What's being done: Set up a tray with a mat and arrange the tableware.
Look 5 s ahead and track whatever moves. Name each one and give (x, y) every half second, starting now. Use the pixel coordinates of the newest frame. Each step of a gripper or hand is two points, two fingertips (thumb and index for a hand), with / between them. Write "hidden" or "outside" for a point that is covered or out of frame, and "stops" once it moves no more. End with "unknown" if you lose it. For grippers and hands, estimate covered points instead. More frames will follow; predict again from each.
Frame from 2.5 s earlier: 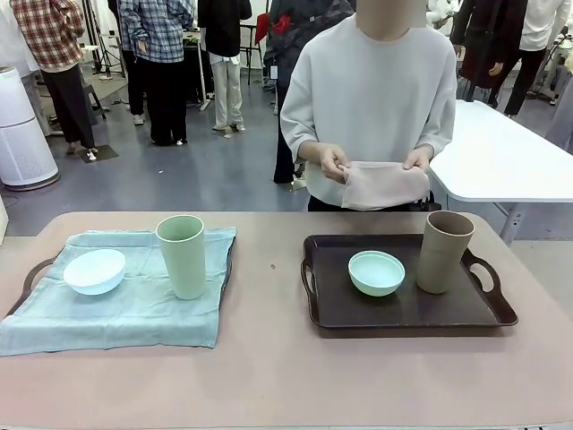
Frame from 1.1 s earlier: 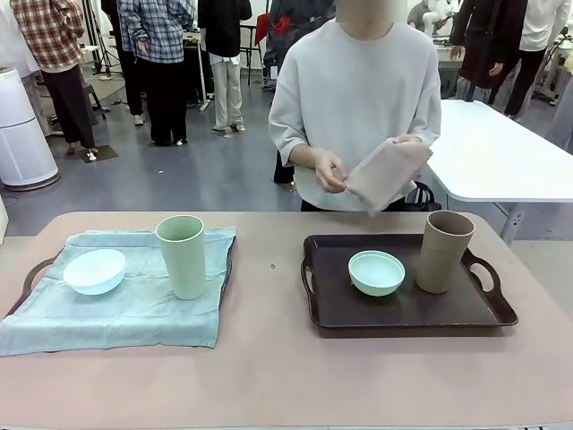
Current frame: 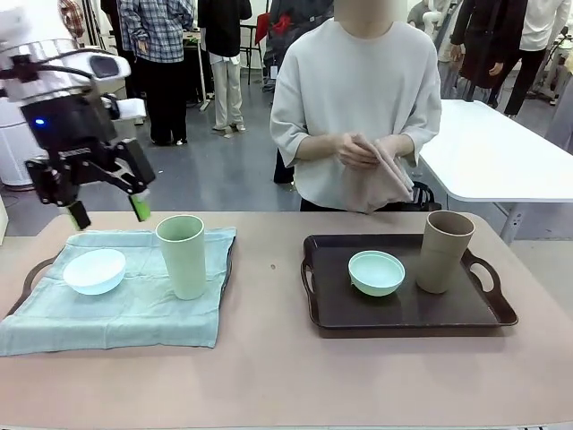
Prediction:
pink cloth mat: (378, 179) (377, 173) (376, 173) (372, 176) (364, 179) (369, 177) (353, 166) (354, 161) (372, 164) (376, 174) (363, 175)
hand on the left: (365, 139)/(377, 155) (366, 132)/(380, 144) (363, 131)/(378, 145) (353, 134)/(368, 146) (333, 137)/(345, 146) (329, 128)/(335, 137) (344, 112)/(352, 120) (354, 108)/(364, 116) (364, 122)/(371, 129) (363, 135)/(370, 143) (357, 129)/(365, 136)
hand on the right: (375, 142)/(381, 156) (378, 126)/(383, 142) (380, 134)/(381, 146) (383, 140)/(390, 147) (409, 147)/(412, 155) (422, 147)/(420, 160) (390, 132)/(396, 142) (373, 118)/(373, 124) (388, 110)/(385, 116) (394, 128)/(400, 136) (374, 123)/(373, 133)
robot's left gripper: (146, 219)/(91, 227) (159, 217)/(105, 224) (158, 216)/(104, 223) (251, 233)/(202, 229) (312, 218)/(267, 210) (315, 216)/(270, 208) (317, 228)/(280, 215) (328, 229)/(295, 218) (353, 231)/(319, 218) (352, 230)/(319, 218) (351, 231)/(313, 222)
robot's right gripper: outside outside outside outside (552, 131)/(561, 147) (554, 129)/(565, 144) (551, 199)/outside (523, 182)/(552, 202) (504, 197)/(525, 216) (505, 195)/(527, 214) (488, 209)/(508, 227)

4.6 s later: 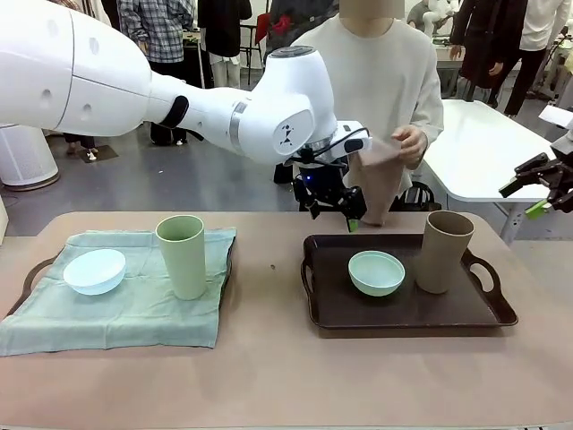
pink cloth mat: (374, 177) (360, 174) (361, 174) (364, 172) (367, 172) (370, 174) (372, 175) (371, 175) (372, 176) (377, 177) (376, 181)
tall brown cup: (443, 251) (443, 251) (443, 251) (443, 251) (443, 251) (443, 251) (441, 251) (439, 251) (438, 250) (435, 249) (431, 248)
hand on the left: (362, 137)/(369, 145) (355, 127)/(364, 133) (358, 127)/(367, 134) (361, 128)/(370, 135) (363, 130)/(372, 137) (367, 132)/(376, 138) (373, 128)/(381, 135) (369, 129)/(377, 137) (361, 134)/(369, 142) (352, 144)/(360, 153) (362, 136)/(369, 144)
hand on the right: (393, 135)/(402, 143) (369, 120)/(365, 130) (374, 120)/(370, 129) (379, 123)/(374, 131) (386, 127)/(379, 134) (394, 131)/(386, 138) (396, 133)/(389, 141) (393, 133)/(387, 141) (401, 132)/(397, 141) (415, 130)/(410, 141) (396, 134)/(390, 145)
robot's left gripper: (352, 230)/(318, 218) (350, 231)/(311, 223) (350, 231)/(310, 227) (359, 236)/(317, 236) (364, 250)/(321, 253) (365, 255)/(322, 257) (365, 264)/(323, 266) (364, 261)/(323, 264) (365, 265)/(324, 268) stops
robot's right gripper: (503, 196)/(526, 216) (487, 211)/(507, 229) (484, 214)/(506, 233) (487, 217)/(508, 235) (485, 235)/(504, 256) (463, 230)/(474, 253) (451, 232)/(460, 254) (449, 241)/(460, 263) (450, 244)/(462, 267) (439, 243)/(452, 266) (428, 244)/(439, 266)

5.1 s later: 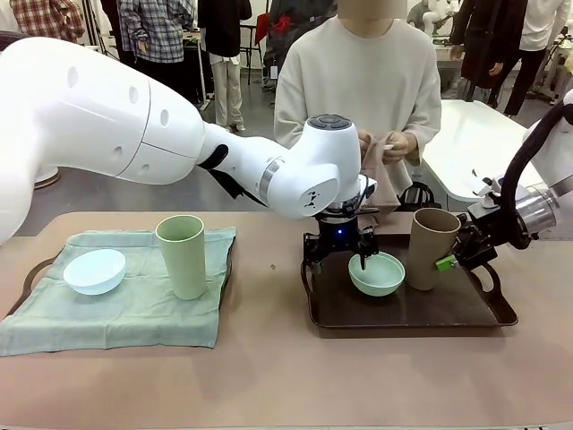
pink cloth mat: (376, 182) (373, 182) (372, 185) (377, 168) (382, 151) (380, 149) (385, 133) (383, 175) (395, 224) (407, 267) (408, 280)
mint green bowl: (376, 273) (376, 273) (376, 273) (377, 270) (378, 268) (390, 219) (389, 197) stops
tall brown cup: (431, 248) (431, 248) (431, 248) (431, 248) (432, 247) (461, 204) (492, 178) stops
hand on the left: (364, 133)/(372, 142) (364, 135)/(372, 143) (312, 146)/(316, 155) (312, 116)/(316, 122) (312, 86)/(316, 89) (312, 80)/(316, 85) (309, 57)/(313, 64) (302, 141)/(307, 151) (311, 211)/(315, 220) (319, 261)/(323, 270) (314, 250)/(312, 257)
hand on the right: (390, 135)/(384, 146) (396, 141)/(389, 150) (436, 142)/(445, 147) (452, 117)/(453, 123) (468, 92)/(461, 99) (472, 85)/(464, 93) (481, 52)/(473, 59) (479, 143)/(471, 152) (509, 209)/(509, 219) (533, 254)/(539, 265) (497, 243)/(504, 253)
robot's left gripper: (362, 268)/(322, 271) (362, 267)/(323, 270) (357, 267)/(348, 268) (360, 270)/(350, 271) (355, 269)/(353, 269) (363, 225)/(361, 225) (357, 198)/(355, 198) stops
robot's right gripper: (425, 246)/(436, 267) (420, 249)/(432, 270) (420, 261)/(423, 266) (420, 257)/(427, 269) (420, 254)/(432, 271) (444, 209)/(460, 231) (469, 187)/(493, 214) stops

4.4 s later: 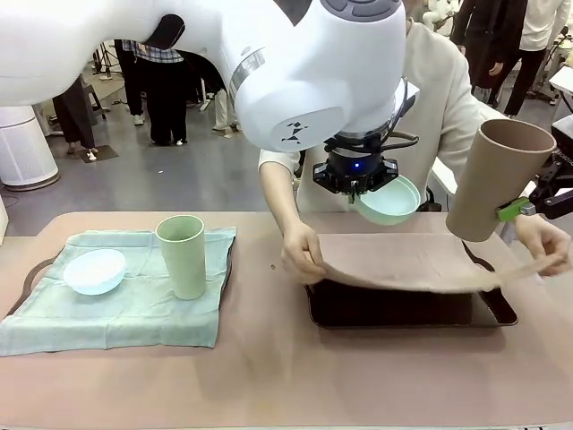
pink cloth mat: (407, 264) (408, 277) (409, 290) stops
mint green bowl: (387, 199) (387, 199) (387, 199) (387, 199) (386, 200) (383, 209) (379, 227) (377, 235) (376, 239) (374, 246) (371, 255)
tall brown cup: (497, 178) (497, 178) (497, 178) (497, 178) (496, 179) (487, 191) (465, 215) (456, 227) (453, 231) (450, 237) (446, 244)
hand on the left: (321, 263)/(325, 272) (315, 252)/(314, 260) (310, 241)/(304, 248) (303, 231)/(295, 236) (308, 219)/(303, 226) (322, 203)/(318, 210) (308, 206)/(303, 212) (300, 207)/(294, 213) (294, 207)/(289, 214) (289, 207)/(284, 214) (285, 207)/(280, 215)
hand on the right: (540, 256)/(546, 268) (504, 246)/(511, 255) (468, 235)/(475, 242) (445, 226)/(452, 233) (438, 213)/(444, 223) (420, 203)/(423, 212) (415, 206)/(419, 214) (410, 207)/(414, 214) (402, 207)/(406, 215) (395, 207)/(399, 215) (389, 207)/(394, 216)
robot's left gripper: (355, 199)/(353, 199) (355, 199)/(353, 199) (355, 199)/(353, 199) (355, 199)/(353, 199) (355, 199)/(353, 199) (349, 214)/(347, 214) (349, 235)/(347, 235) (349, 235)/(347, 235) (349, 235)/(347, 235) (349, 251)/(347, 251) (343, 260)/(342, 260)
robot's right gripper: (471, 187)/(496, 214) (471, 187)/(496, 214) (471, 187)/(496, 214) (471, 187)/(496, 214) (471, 187)/(496, 214) (459, 209)/(481, 233) (441, 229)/(460, 253) (440, 233)/(459, 256) (436, 238)/(453, 260) (433, 244)/(448, 266) (426, 256)/(440, 278)

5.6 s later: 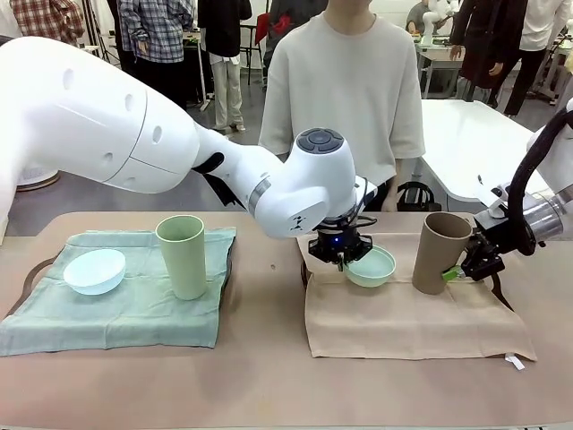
robot's left gripper: (351, 268)/(338, 268) (364, 265)/(329, 266) (361, 252)/(323, 252) (344, 224)/(297, 217) (313, 189)/(261, 182) (318, 186)/(267, 180) (317, 186)/(265, 180) (317, 186)/(265, 180) (257, 158)/(207, 163) (149, 155)/(94, 167) (53, 184)/outside
robot's right gripper: (428, 255)/(442, 278) (448, 255)/(462, 278) (494, 232)/(499, 251) (555, 212)/(537, 232) (527, 170)/(499, 187) (529, 162)/(499, 178) (527, 163)/(497, 179) (527, 163)/(497, 179) (546, 171)/(515, 186) outside/(568, 240) outside

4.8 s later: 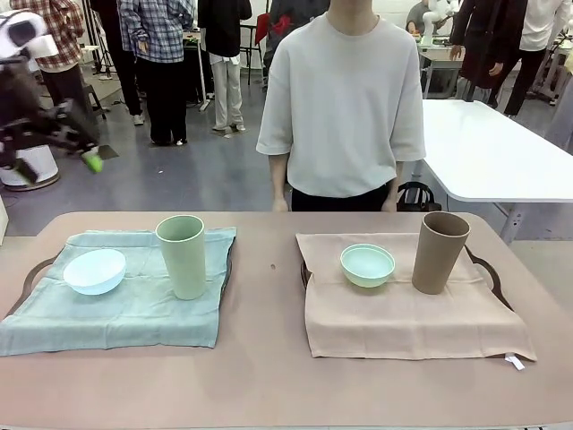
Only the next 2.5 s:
robot's left gripper: (94, 170)/(37, 181) (47, 186)/outside (33, 210)/outside outside outside outside

